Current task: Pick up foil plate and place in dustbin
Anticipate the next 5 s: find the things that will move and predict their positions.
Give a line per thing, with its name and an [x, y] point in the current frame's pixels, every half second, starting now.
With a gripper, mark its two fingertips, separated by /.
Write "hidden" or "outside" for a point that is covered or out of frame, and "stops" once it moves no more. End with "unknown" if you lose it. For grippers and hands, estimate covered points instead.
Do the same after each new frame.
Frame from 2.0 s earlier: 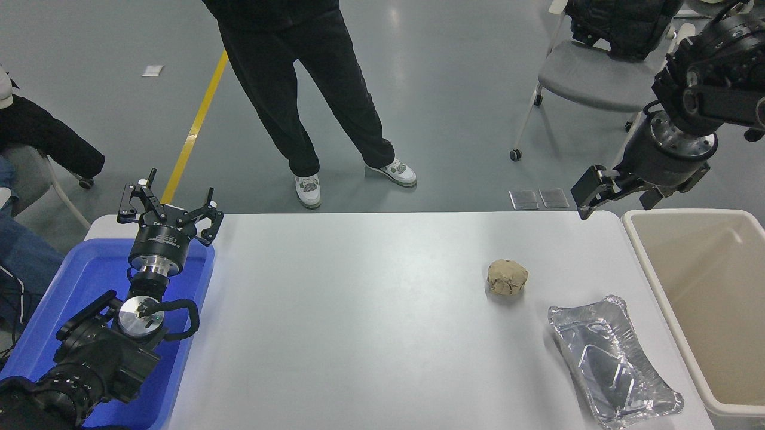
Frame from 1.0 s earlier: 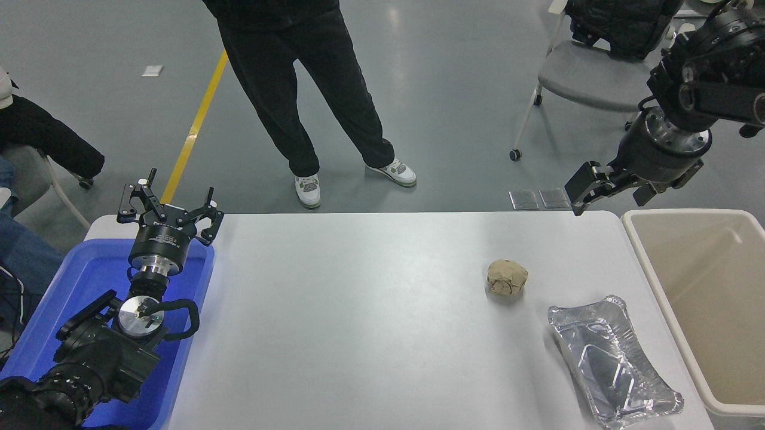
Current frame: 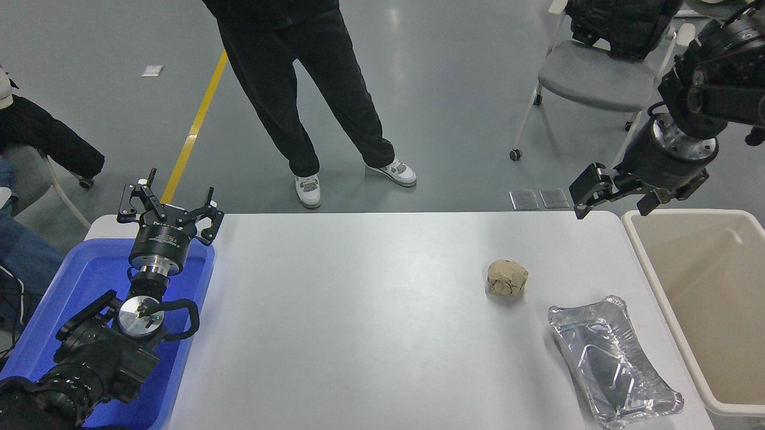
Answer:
foil plate: [611, 361] [611, 361] [611, 361] [611, 361] [611, 361] [611, 361] [611, 361] [611, 360] [614, 356] [621, 348] [629, 348]
robot's right gripper: [587, 215]/[646, 211] [656, 259]/[720, 262] [657, 321]/[714, 315] [645, 345]/[697, 338] [625, 350]/[674, 349] [628, 354]/[676, 354] [612, 356]/[658, 357] [627, 365]/[627, 365] [635, 363]/[635, 363] [651, 350]/[651, 350] [661, 350]/[661, 350]

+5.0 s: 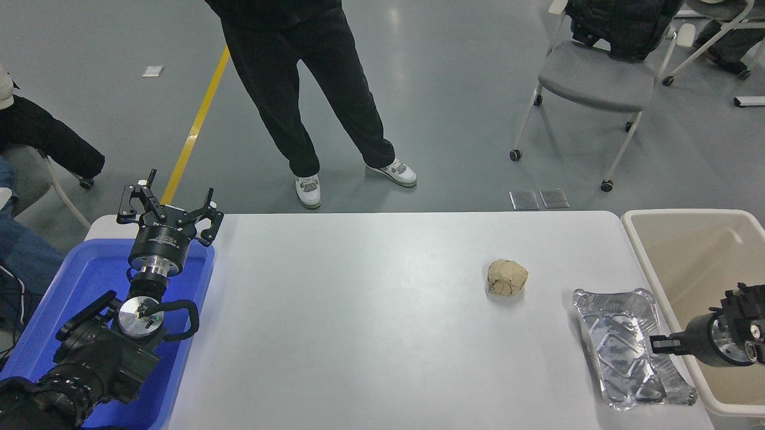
foil plate: [629, 348] [624, 351] [622, 353] [634, 339] [647, 313] [672, 285] [701, 244] [716, 202] [751, 193] hidden [764, 277]
robot's right gripper: [661, 350]/[661, 350] [652, 357]/[656, 357] [649, 361]/[649, 361] [663, 344]/[663, 344] [677, 325]/[677, 325] [711, 286]/[711, 286] [753, 246]/[753, 246] outside outside outside outside

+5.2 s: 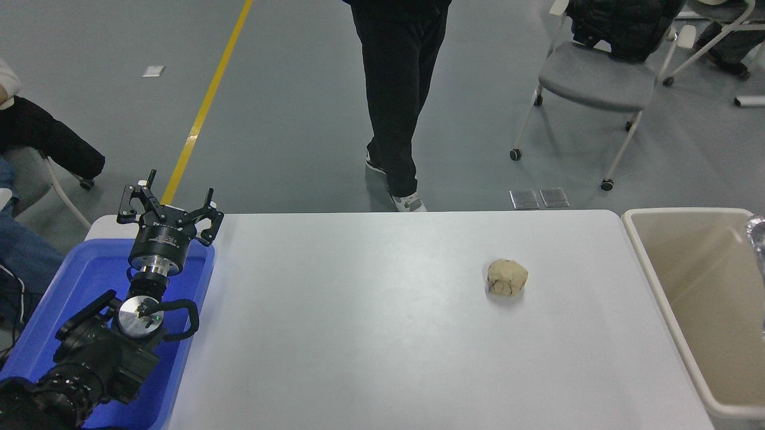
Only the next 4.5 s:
robot's right gripper: outside outside outside outside outside outside [760, 233]/outside [741, 191]/outside [698, 209]/outside [646, 198]/[713, 196]

